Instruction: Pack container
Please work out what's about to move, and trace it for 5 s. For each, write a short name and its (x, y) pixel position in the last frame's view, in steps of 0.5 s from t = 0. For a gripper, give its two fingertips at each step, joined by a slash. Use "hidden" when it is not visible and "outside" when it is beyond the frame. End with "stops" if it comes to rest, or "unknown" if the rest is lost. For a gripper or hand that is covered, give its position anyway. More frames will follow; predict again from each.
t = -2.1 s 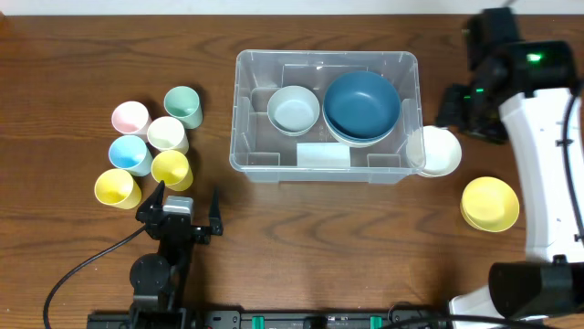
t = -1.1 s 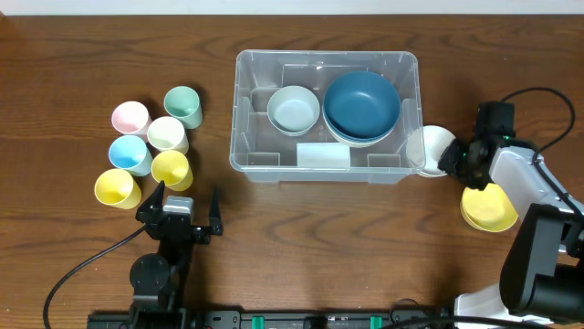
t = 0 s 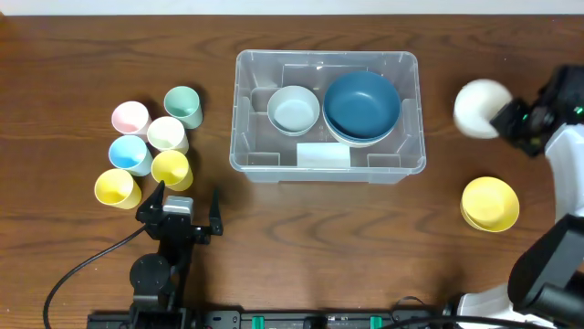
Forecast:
small white bowl: (483, 109) (442, 33) (273, 75) (277, 85) (283, 94) (290, 102) (294, 107) stops
robot's right gripper: (503, 123)/(503, 123) (450, 41)/(450, 41) (300, 72)/(300, 72) (301, 83)/(301, 83) (311, 93)/(311, 93) (302, 97)/(319, 96) (322, 93)/(348, 91) (470, 131)/(502, 145) (485, 174)/(505, 194) (472, 194)/(486, 210) (462, 177)/(477, 194)

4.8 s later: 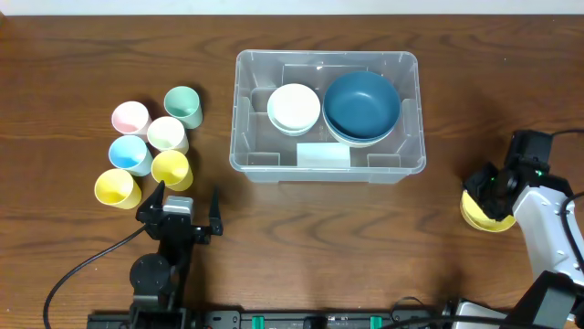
small yellow bowl: (490, 205) (490, 205) (491, 207) (437, 156) (383, 105) (337, 91) (296, 103) stops
robot's right gripper: (467, 183)/(481, 199) (462, 184)/(470, 194) (468, 188)/(469, 189) (501, 147)/(501, 147) (391, 87)/(391, 87) (281, 112)/(281, 112) (274, 110)/(274, 110) (260, 111)/(285, 105) (269, 111)/(274, 110) (271, 119)/(274, 118) (273, 119)/(277, 118)

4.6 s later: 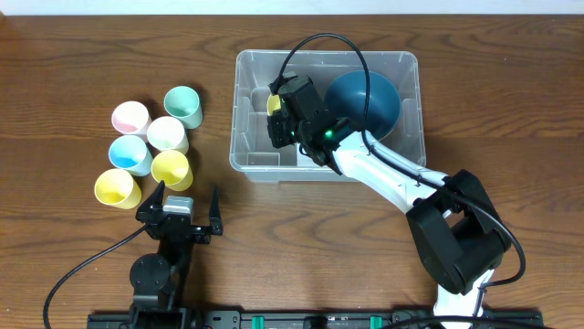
robot's left gripper: (165, 183)/(213, 186) (165, 183)/(213, 186) (165, 183)/(213, 186) (165, 183)/(213, 186) (165, 183)/(213, 186) (164, 183)/(212, 186) (164, 192)/(212, 194) (148, 186)/(202, 188) (172, 177)/(219, 175) (164, 180)/(207, 169) (175, 171)/(199, 165)
robot's right gripper: (271, 119)/(274, 118) (273, 123)/(281, 121) (283, 142)/(292, 140) (305, 122)/(335, 116) (474, 98)/(521, 128) (538, 127)/(567, 170) (532, 137)/(557, 181) stops

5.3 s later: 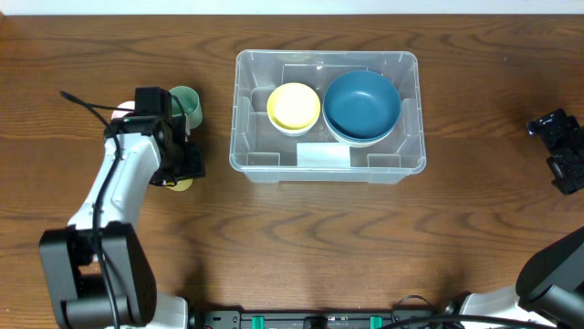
yellow cup: (172, 170) (174, 175) hidden (176, 128) hidden hidden (318, 149) hidden hidden (324, 149) (325, 150)
robot's left gripper: (179, 176)/(200, 171) (189, 178)/(190, 177) (176, 162)/(177, 162) (218, 107)/(219, 107) (296, 126)/(297, 127) (317, 146)/(318, 147) (322, 157)/(323, 158) (328, 152)/(328, 153) (328, 157)/(329, 157) (322, 147)/(337, 163) (320, 134)/(339, 155)

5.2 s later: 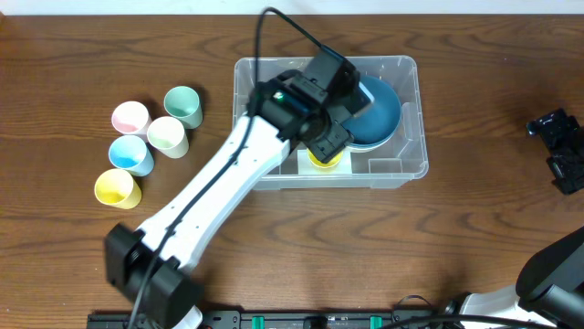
white cup: (168, 136) (168, 136) (168, 136) (169, 137) (172, 138) (168, 132) hidden hidden (325, 148) stops
robot's left gripper: (314, 118)/(336, 141) (178, 93)/(214, 94) (155, 126)/(188, 122) (174, 138)/(199, 137) (186, 141)/(187, 141) (184, 125)/(185, 125) (295, 135)/(296, 136) (323, 157)/(324, 158) (319, 149)/(333, 161) (301, 135)/(323, 152) (163, 102)/(200, 102)

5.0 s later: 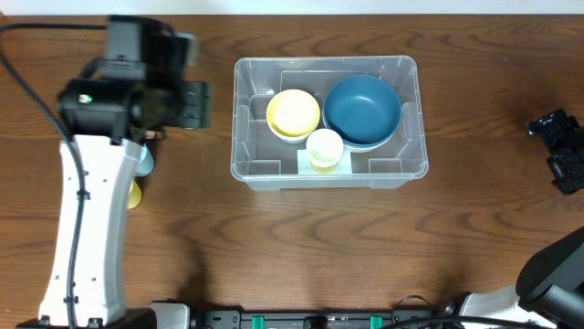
green cup: hidden hidden (183, 107) (183, 107) (186, 105) (190, 103) (212, 105) (266, 108) (311, 112) (317, 126) (323, 139)
robot's left gripper: (163, 102)/(200, 102) (133, 79)/(170, 72) (158, 90)/(189, 88) (159, 91)/(184, 90) (160, 98)/(182, 98) (171, 97)/(171, 97) (164, 83)/(165, 83) (218, 75)/(219, 75) (298, 106)/(299, 106) (304, 121)/(305, 121) (292, 119)/(312, 127)

